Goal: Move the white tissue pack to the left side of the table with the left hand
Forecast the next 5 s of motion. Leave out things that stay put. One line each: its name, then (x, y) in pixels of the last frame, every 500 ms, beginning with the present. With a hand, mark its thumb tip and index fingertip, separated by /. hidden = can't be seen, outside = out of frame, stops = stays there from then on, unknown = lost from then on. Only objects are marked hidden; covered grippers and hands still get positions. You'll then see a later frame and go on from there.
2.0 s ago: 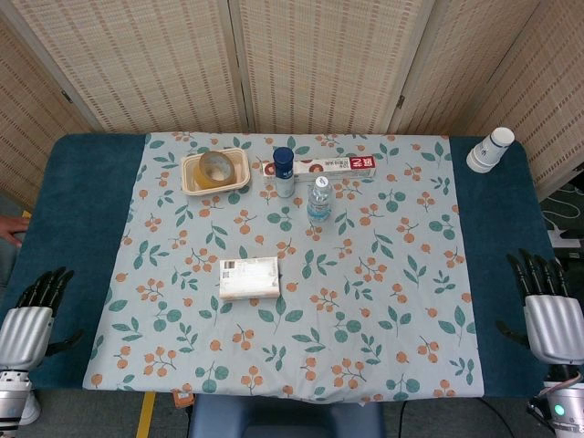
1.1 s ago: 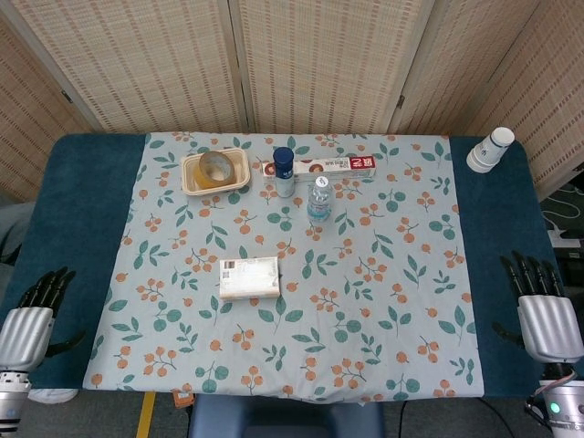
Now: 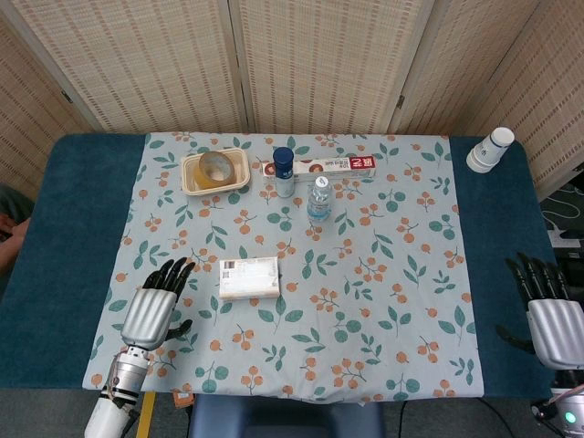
white tissue pack: (249, 278) (249, 278) (249, 278) (249, 278) (249, 278) (249, 278) (249, 278) (249, 278) (247, 277) (255, 269) (255, 243)
left hand: (191, 321)/(194, 263) (218, 310)/(226, 255) (236, 297)/(250, 246) (252, 297)/(271, 255) (261, 299)/(282, 256) (262, 296)/(283, 249) (264, 297)/(286, 247) (263, 298)/(281, 246) (261, 296)/(275, 252) (269, 287)/(278, 245) (265, 262)/(265, 221)
right hand: (496, 327)/(506, 259) (500, 326)/(512, 256) (503, 323)/(516, 255) (506, 320)/(520, 252) (508, 319)/(523, 251) (512, 317)/(529, 249) (515, 314)/(536, 245) (520, 311)/(544, 241) stops

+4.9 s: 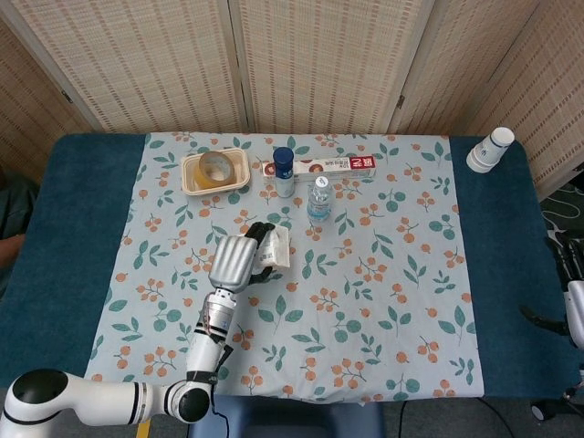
white tissue pack: (260, 248) (234, 222) (196, 220) (184, 236) (183, 245) (179, 250) (177, 254) (181, 258) stops
left hand: (271, 267)/(275, 226) (239, 240)/(227, 198) (196, 231)/(176, 197) (184, 244)/(164, 216) (184, 252)/(165, 225) (177, 260)/(157, 235) (174, 266)/(155, 241) (179, 273)/(160, 248) (180, 280)/(155, 242) (166, 279)/(134, 232) (162, 278)/(145, 226)
right hand: (520, 307)/(545, 238) (517, 306)/(539, 237) (510, 308)/(527, 239) (501, 308)/(516, 242) (498, 309)/(511, 242) (494, 311)/(504, 245) (491, 313)/(499, 247) (491, 312)/(500, 246) (492, 311)/(502, 245) (496, 311)/(509, 243) (500, 311)/(515, 243)

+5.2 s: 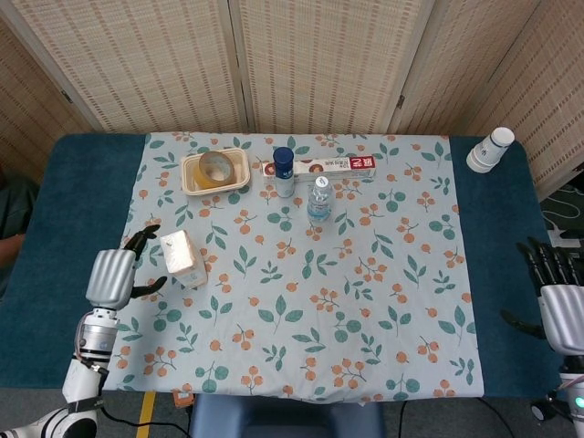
white tissue pack: (183, 259) (183, 259) (183, 259) (183, 259) (183, 259) (183, 259) (181, 258) (183, 253) (210, 240) (227, 237) (226, 245)
left hand: (166, 278)/(160, 225) (187, 287)/(202, 230) (186, 277)/(202, 220) (192, 273)/(200, 214) (189, 271)/(197, 215) (184, 272)/(191, 221) (180, 271)/(186, 227) (184, 268)/(189, 228) (206, 258)/(207, 221) (218, 256)/(214, 224) (217, 262)/(206, 234)

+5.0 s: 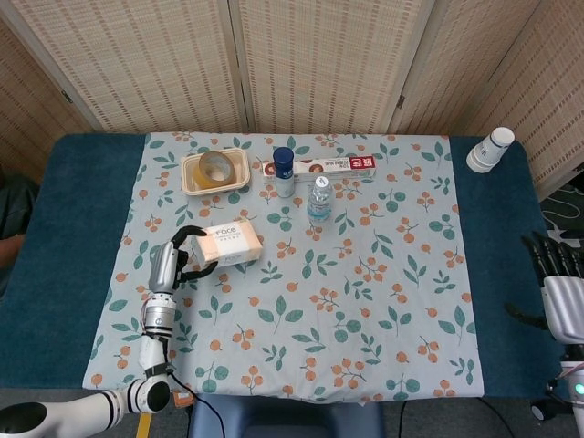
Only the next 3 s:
white tissue pack: (226, 245) (218, 243) (218, 247) (219, 251) stops
left hand: (217, 262)/(206, 234) (211, 262)/(197, 235) (211, 267)/(197, 241) (211, 272)/(196, 239) (213, 275)/(195, 231) (198, 266)/(175, 217) (169, 264)/(167, 235)

